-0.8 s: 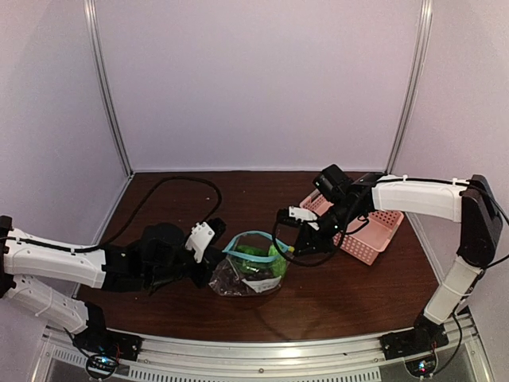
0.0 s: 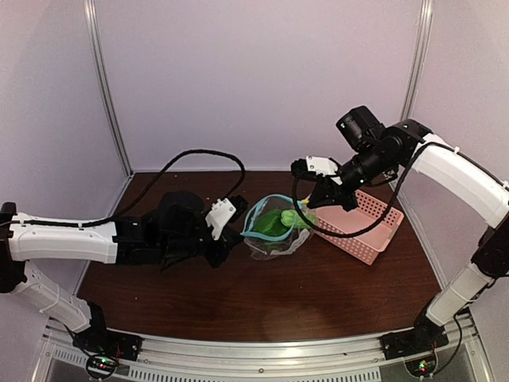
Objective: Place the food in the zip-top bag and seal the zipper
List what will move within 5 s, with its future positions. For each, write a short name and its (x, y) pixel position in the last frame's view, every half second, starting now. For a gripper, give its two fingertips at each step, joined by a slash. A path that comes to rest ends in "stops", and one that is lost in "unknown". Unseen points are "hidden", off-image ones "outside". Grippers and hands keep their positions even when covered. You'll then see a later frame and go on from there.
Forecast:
clear zip-top bag with blue zipper: (278, 228) (276, 242) (299, 256) (285, 265) (280, 268) (281, 268) (281, 268) (284, 270) (287, 272) (282, 271) (280, 268)
light green bumpy gourd: (297, 220) (300, 238) (315, 246) (295, 259) (289, 261) (290, 260) (290, 260) (292, 262) (295, 264) (292, 262) (292, 260)
dark green vegetable: (272, 225) (270, 245) (293, 268) (274, 275) (266, 274) (266, 272) (266, 271) (268, 273) (270, 277) (267, 277) (266, 274)
robot's left gripper: (242, 238)/(242, 238) (227, 227)/(227, 227) (232, 214)/(245, 229) (273, 219)/(286, 237) (284, 219)/(291, 237) (299, 223)/(301, 230) (296, 231)/(298, 242) (299, 228)/(302, 237) (293, 236)/(296, 248) (300, 234)/(300, 238) (298, 236)/(299, 238)
robot's right gripper: (309, 206)/(309, 206) (321, 219)/(321, 219) (314, 229)/(314, 229) (304, 239)/(304, 239) stops

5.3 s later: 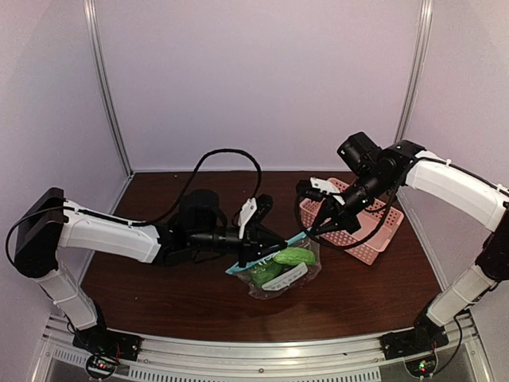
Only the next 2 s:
clear zip-top bag with blue zipper: (279, 266) (289, 257) (281, 267) (277, 264) (277, 264)
light green bumpy gourd: (293, 256) (289, 249) (277, 256) (273, 252) (273, 252)
dark green vegetable: (266, 272) (276, 265) (263, 274) (261, 269) (261, 269)
robot's left gripper: (285, 243)/(286, 245) (261, 252)/(261, 254) (248, 265)/(248, 266) (231, 228)/(246, 245) (187, 171)/(220, 183)
robot's right gripper: (312, 232)/(312, 232) (328, 224)/(328, 224) (333, 221)/(333, 221) (332, 225)/(331, 217) (363, 163)/(386, 149)

